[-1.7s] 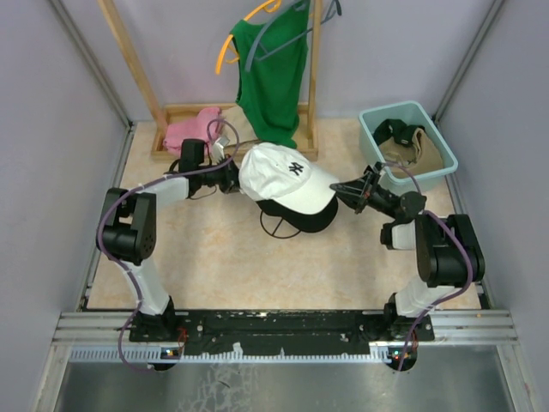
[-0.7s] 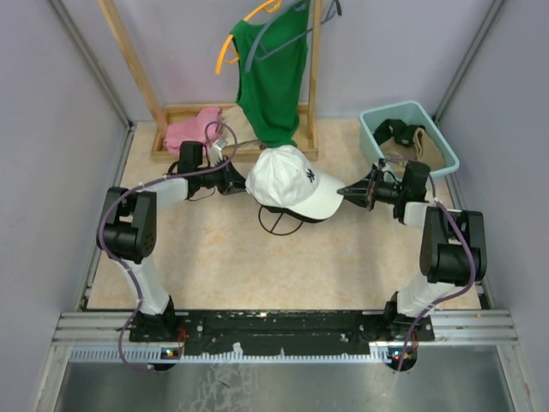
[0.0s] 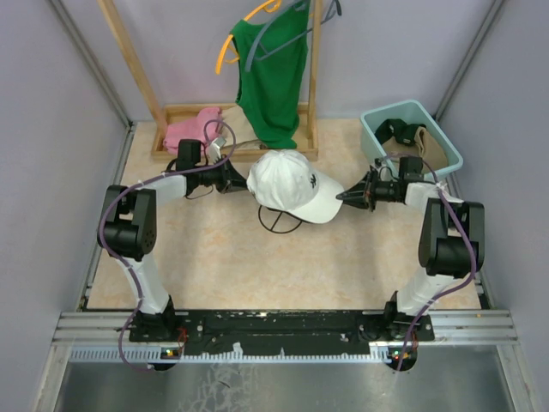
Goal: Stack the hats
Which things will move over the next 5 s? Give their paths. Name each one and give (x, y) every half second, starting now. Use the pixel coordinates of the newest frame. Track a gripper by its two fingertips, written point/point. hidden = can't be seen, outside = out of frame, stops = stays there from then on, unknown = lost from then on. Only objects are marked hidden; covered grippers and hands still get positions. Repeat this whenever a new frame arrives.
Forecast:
dark green cap: (399, 133) (399, 134) (399, 135) (399, 135) (399, 135) (399, 135) (399, 133) (402, 127) (408, 120) (408, 129) (410, 136)
robot's left gripper: (252, 186)/(252, 186) (251, 188)/(251, 188) (251, 190)/(251, 190) (249, 189)/(249, 188) (247, 182)/(249, 179) (243, 178)/(247, 173) (237, 175)/(241, 169) (234, 174)/(238, 169) (232, 174)/(236, 168) (233, 169)/(237, 164) (234, 169)/(237, 164)
robot's right gripper: (337, 199)/(337, 200) (340, 183)/(345, 192) (347, 160)/(356, 169) (390, 126)/(408, 134) (403, 141)/(420, 149) (390, 136)/(401, 149) (387, 136)/(392, 152) (394, 114)/(398, 131) (399, 118)/(399, 119) (411, 115)/(412, 116) (414, 125)/(428, 135)

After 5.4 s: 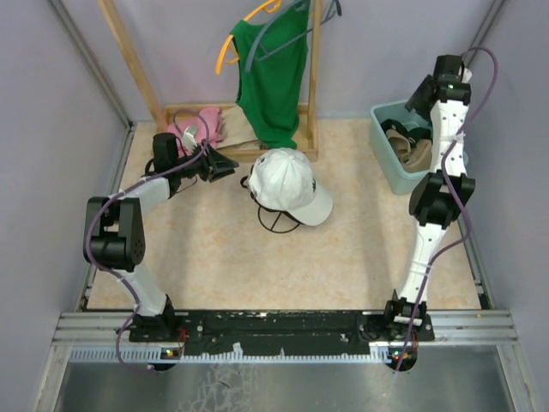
dark green cap: (410, 136) (410, 136) (410, 136) (409, 134) (407, 107) (409, 104) (400, 98) (368, 113) (336, 128) (327, 131) (321, 131)
tan cap: (414, 151) (414, 151) (414, 151) (414, 151) (418, 145) (427, 147) stops
robot's left gripper: (234, 170)/(237, 164) (232, 171)/(237, 165) (232, 173)/(236, 166) (231, 172)/(236, 166) (232, 172)/(236, 166) (221, 155)/(226, 149) (211, 111)/(215, 104) (261, 103)/(264, 96) (296, 101)/(297, 96) (292, 106)/(297, 101) (290, 108)/(296, 102)
robot's right gripper: (412, 112)/(429, 123) (408, 135)/(425, 146) (407, 136)/(421, 146) (413, 140)/(414, 140) (430, 108)/(430, 108) (434, 93)/(435, 93) (409, 80)/(410, 81) (381, 83)/(381, 84) (341, 98)/(342, 98) (330, 100)/(330, 100) (324, 101)/(325, 101)

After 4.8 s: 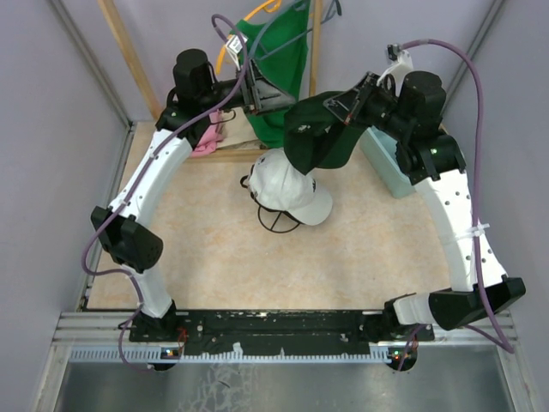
dark green cap: (323, 131) (318, 131) (307, 127) (282, 104) (273, 104) (273, 108) (274, 115) (273, 112) (277, 104) (291, 93) (299, 95)
robot's left gripper: (289, 106)/(295, 100) (296, 111)/(299, 105) (302, 115)/(302, 115) (271, 84)/(271, 85) (270, 91)/(270, 92) (269, 93)/(269, 94) (272, 103)/(272, 104) (267, 99)/(266, 102) (229, 76)/(230, 78) (247, 81)/(238, 72) (267, 98)/(262, 85)
robot's right gripper: (326, 101)/(326, 102) (319, 99)/(320, 99) (308, 93)/(315, 95) (326, 97)/(329, 109) (342, 84)/(327, 101) (343, 90)/(326, 104) (326, 97)/(316, 108) (312, 100)/(312, 100) (333, 88)/(332, 88) (335, 71)/(335, 71) (335, 76)/(335, 76)

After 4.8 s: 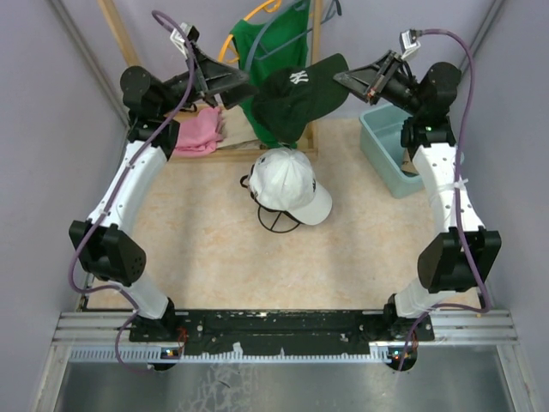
dark green cap: (298, 97) (301, 89) (300, 86) (295, 87) (285, 96) (281, 106) (281, 110) (282, 111) (283, 110) (291, 108) (309, 102)
robot's left gripper: (258, 88)/(250, 75) (284, 118)/(282, 104) (284, 110)/(284, 96) (287, 96)/(287, 96) (274, 86)/(274, 86) (274, 96)/(274, 96) (274, 99)/(274, 99) (275, 101)/(275, 101) (275, 101)/(275, 101) (273, 102)/(272, 102) (239, 123)/(242, 118)
robot's right gripper: (334, 76)/(335, 76) (342, 69)/(342, 70) (325, 72)/(325, 72) (320, 83)/(321, 84) (330, 99)/(331, 102) (334, 101)/(332, 109) (334, 109)/(330, 121) (325, 106)/(322, 116) (324, 105)/(322, 112) (321, 110)/(320, 111) (342, 105)/(342, 106)

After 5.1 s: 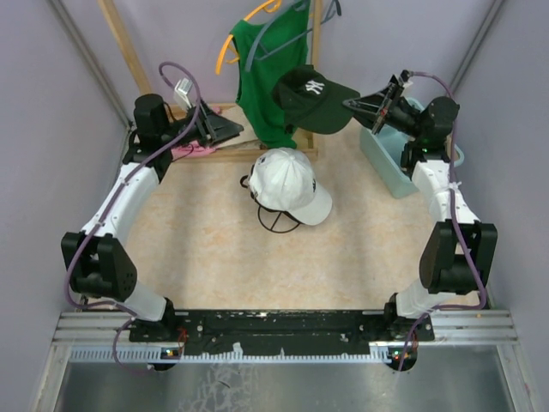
dark green cap: (312, 101) (313, 97) (313, 96) (300, 103) (278, 115) (270, 134) (277, 158) (287, 171) (293, 180) stops
robot's left gripper: (239, 132)/(243, 127) (244, 169)/(250, 162) (242, 178)/(250, 171) (244, 183)/(253, 175) (247, 182)/(252, 177) (253, 189)/(253, 189) (254, 191)/(254, 191) (254, 193)/(254, 193) (255, 197)/(255, 197) stops
robot's right gripper: (342, 103)/(342, 104) (343, 99)/(343, 99) (343, 100)/(343, 100) (331, 104)/(331, 105) (309, 112)/(309, 112) (295, 135)/(295, 135) (307, 161)/(307, 162) (319, 175)/(319, 176) (332, 184)/(332, 185) (336, 192)/(336, 193) (340, 193)/(342, 198)

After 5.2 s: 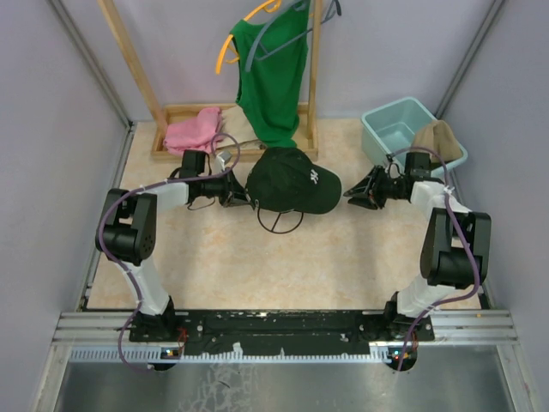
tan cap: (435, 145) (436, 145) (435, 148) (433, 149) (432, 150) (432, 150) (432, 150) (429, 150) (413, 146) (391, 138) (380, 141)
robot's left gripper: (255, 201)/(255, 201) (252, 198)/(254, 195) (248, 197)/(251, 191) (245, 185)/(244, 178) (236, 187)/(236, 179) (232, 192)/(235, 185) (228, 192)/(231, 185) (222, 174)/(226, 170) (232, 138)/(235, 133) (292, 122)/(301, 123) (348, 139)/(365, 148)
robot's right gripper: (345, 195)/(349, 200) (344, 176)/(351, 184) (341, 150)/(350, 160) (348, 134)/(360, 144) (379, 118)/(406, 132) (408, 123)/(441, 133) (416, 129)/(447, 138) (422, 141)/(423, 141) (421, 113)/(422, 113) (401, 115)/(401, 116) (395, 110)/(395, 111)

